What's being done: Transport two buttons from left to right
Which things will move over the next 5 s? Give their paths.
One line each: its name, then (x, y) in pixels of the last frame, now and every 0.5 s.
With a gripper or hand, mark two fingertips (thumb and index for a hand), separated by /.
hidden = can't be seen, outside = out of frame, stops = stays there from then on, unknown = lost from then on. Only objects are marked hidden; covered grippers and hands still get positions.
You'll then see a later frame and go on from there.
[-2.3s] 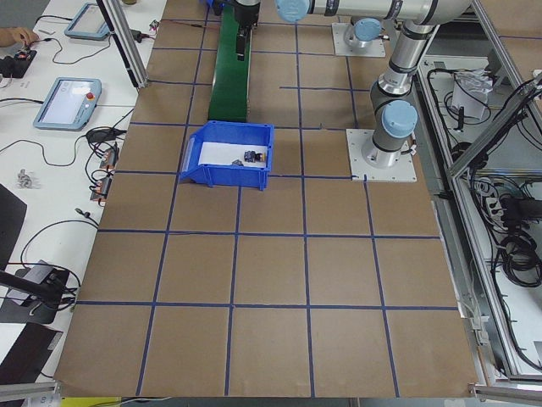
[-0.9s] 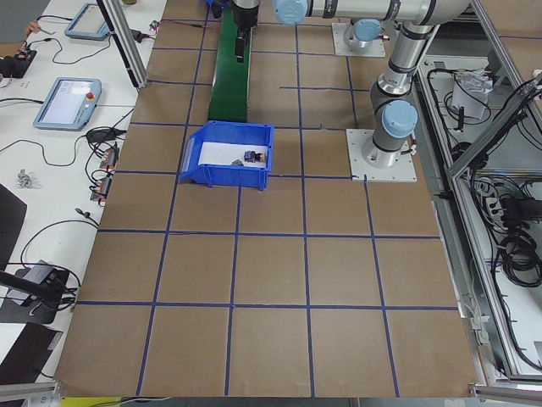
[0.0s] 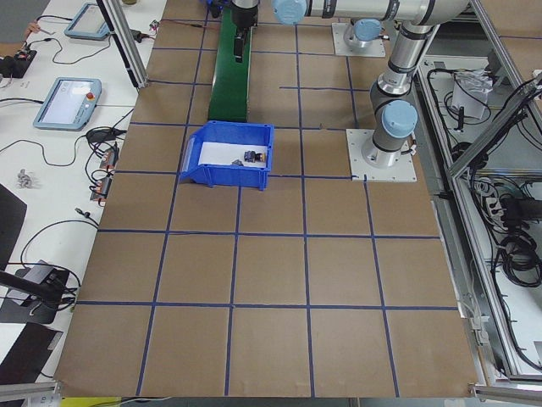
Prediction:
person's hand: (29, 35)/(39, 30) (29, 35)/(39, 30) (29, 35)/(39, 30) (29, 35)/(39, 30) (29, 35)/(39, 30) (29, 35)/(39, 30) (29, 35)/(39, 30) (29, 35)/(39, 30) (26, 34)/(31, 26) (20, 32)/(17, 21) outside
robot's left gripper: (239, 62)/(244, 45) (240, 64)/(245, 46) (239, 63)/(244, 46) (232, 85)/(239, 66) (228, 133)/(235, 112) (223, 148)/(228, 127) (229, 150)/(232, 129) (239, 164)/(242, 145) (245, 164)/(247, 145) (249, 163)/(250, 145) (250, 160)/(251, 144)

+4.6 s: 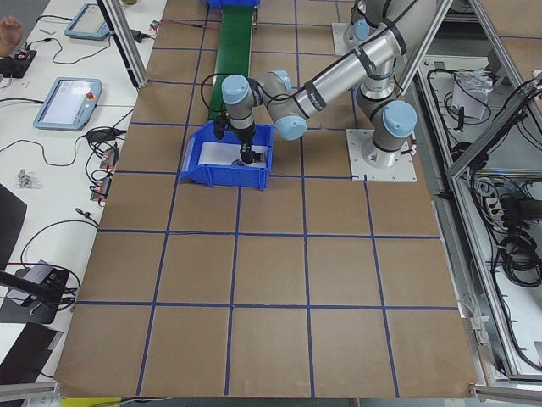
yellow push button: (255, 157) (255, 157) (255, 157) (255, 157) (255, 156) (254, 156) (253, 153) (252, 146) (243, 128) (229, 106) (227, 99)
person's hand: (19, 32)/(14, 19) outside outside outside outside (11, 53)/(20, 47) (10, 54)/(19, 50) stops
robot's left gripper: (249, 162)/(250, 145) (251, 159)/(251, 144) (254, 159)/(254, 147) (255, 160)/(255, 148) (253, 162)/(253, 150) (253, 162)/(253, 151) (251, 158)/(251, 150) (250, 152)/(250, 144) (243, 140)/(244, 132) (226, 110)/(227, 102) (223, 94)/(223, 87)

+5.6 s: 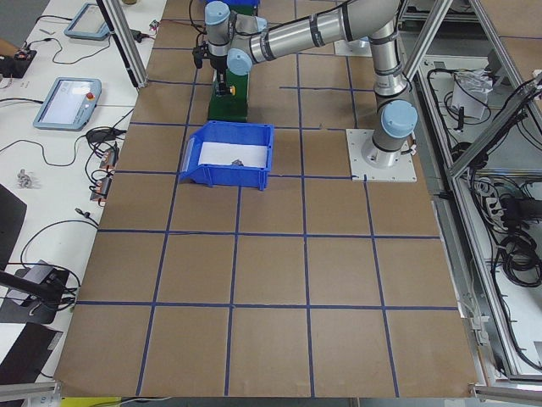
yellow push button: (225, 91) (227, 92) (228, 90) (228, 88) hidden hidden hidden hidden (229, 78) stops
robot's left gripper: (223, 95)/(222, 88) (224, 97)/(223, 82) (219, 107)/(221, 93) (218, 123)/(220, 105) (216, 136)/(225, 118) (218, 146)/(235, 131) (224, 157)/(241, 144) (226, 162)/(244, 150) (228, 165)/(245, 154) (230, 167)/(248, 156) (231, 173)/(249, 161)
robot's right gripper: outside outside outside outside outside outside outside outside outside (241, 29)/(236, 16) (244, 48)/(237, 36)

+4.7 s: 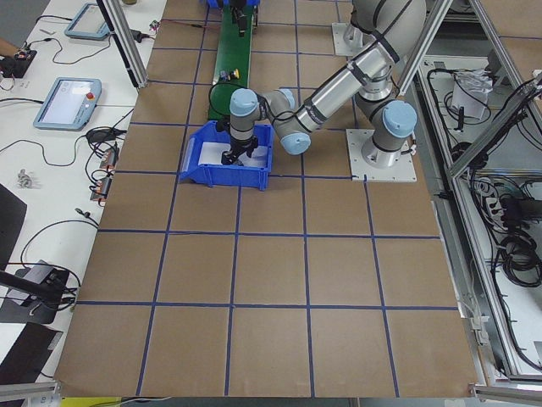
red push button: (238, 165) (238, 165) (239, 166) (238, 164) (234, 147) (229, 130) (228, 118) (230, 109) (232, 102) (231, 97) (230, 92)
robot's left gripper: (231, 169)/(248, 158) (232, 174)/(249, 162) (234, 171)/(243, 164) (233, 169)/(241, 164) (225, 162)/(233, 156) (218, 136)/(225, 129) (219, 124)/(224, 117) (222, 120)/(225, 112) (224, 107)/(225, 100) (226, 98)/(226, 92) (224, 98)/(224, 91)
robot's right gripper: (242, 41)/(236, 29) (243, 50)/(237, 37) (237, 57)/(238, 44) (229, 64)/(230, 51) (229, 69)/(228, 56) (229, 70)/(228, 59) (228, 67)/(228, 62) (224, 41)/(223, 36) outside outside outside

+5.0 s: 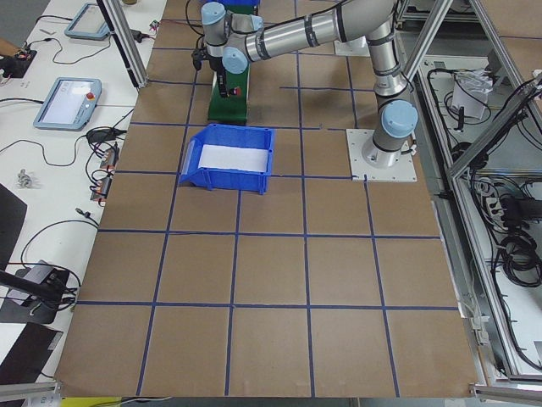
red push button: (230, 92) (228, 95) (227, 96) (227, 94) (228, 92) (228, 89) (228, 87) (229, 84) (229, 81) stops
robot's left gripper: (224, 98)/(224, 91) (221, 101)/(221, 89) (220, 108)/(222, 93) (218, 123)/(224, 106) (216, 126)/(224, 110) (225, 116)/(233, 99) (238, 101)/(245, 84) (241, 96)/(249, 78) (243, 93)/(250, 76) (244, 79)/(250, 62) (244, 77)/(250, 61)

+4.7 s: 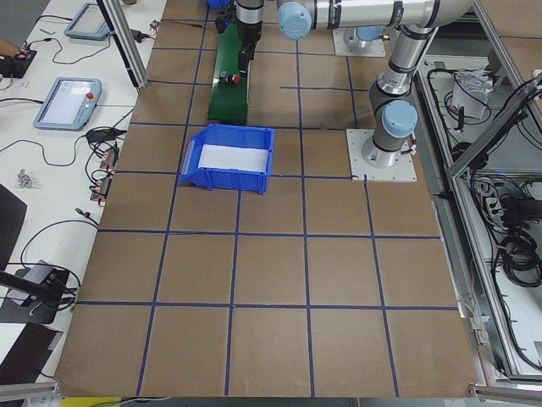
red push button: (229, 78) (230, 76) (230, 73) (231, 71) (231, 69) (231, 67) (231, 65) (230, 62) (230, 59) (222, 38) hidden
robot's right gripper: outside outside (215, 20)/(218, 8) (215, 34)/(221, 23) (221, 51)/(226, 39) (226, 63)/(231, 50) (227, 67)/(232, 54) (226, 68)/(230, 57) (225, 63)/(227, 58) (216, 31)/(216, 26) outside

